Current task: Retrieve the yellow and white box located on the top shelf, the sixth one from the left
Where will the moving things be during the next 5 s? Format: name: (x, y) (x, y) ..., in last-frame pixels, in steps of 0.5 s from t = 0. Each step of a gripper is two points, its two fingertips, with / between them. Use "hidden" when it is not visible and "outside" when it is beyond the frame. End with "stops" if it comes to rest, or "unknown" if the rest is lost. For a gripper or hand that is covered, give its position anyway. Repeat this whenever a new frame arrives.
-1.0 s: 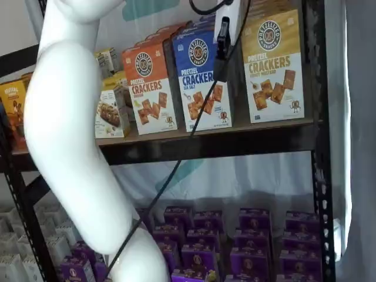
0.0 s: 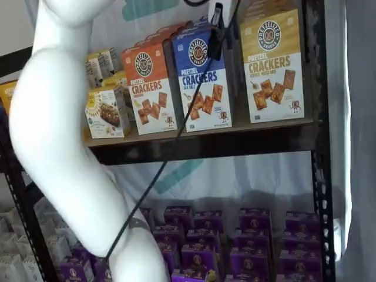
black two-finger gripper: (213, 59)/(218, 57) (222, 39)/(226, 40) (236, 31)/(239, 34) (245, 34)/(248, 36) (249, 36)/(252, 37) (254, 38)/(257, 39) (256, 40)/(259, 40) (257, 43)/(260, 41) (259, 44)/(262, 42) stops

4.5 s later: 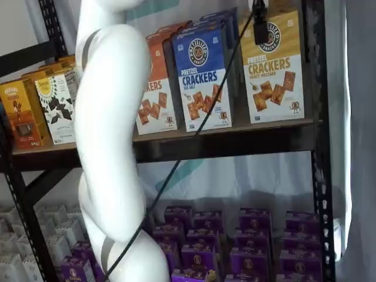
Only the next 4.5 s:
yellow and white pretzel crackers box: (273, 69) (273, 69) (273, 69) (274, 68) (273, 66) (266, 67) (253, 72) (235, 86) (215, 105) (206, 117)
black two-finger gripper: (261, 43)/(263, 42) (261, 43)/(263, 42) (261, 43)/(263, 42) (261, 42)/(263, 41) (260, 40)/(262, 39) (253, 39)/(255, 39) (241, 44)/(243, 43) (222, 56)/(225, 55) (202, 76)/(206, 73) (192, 88)/(196, 84)

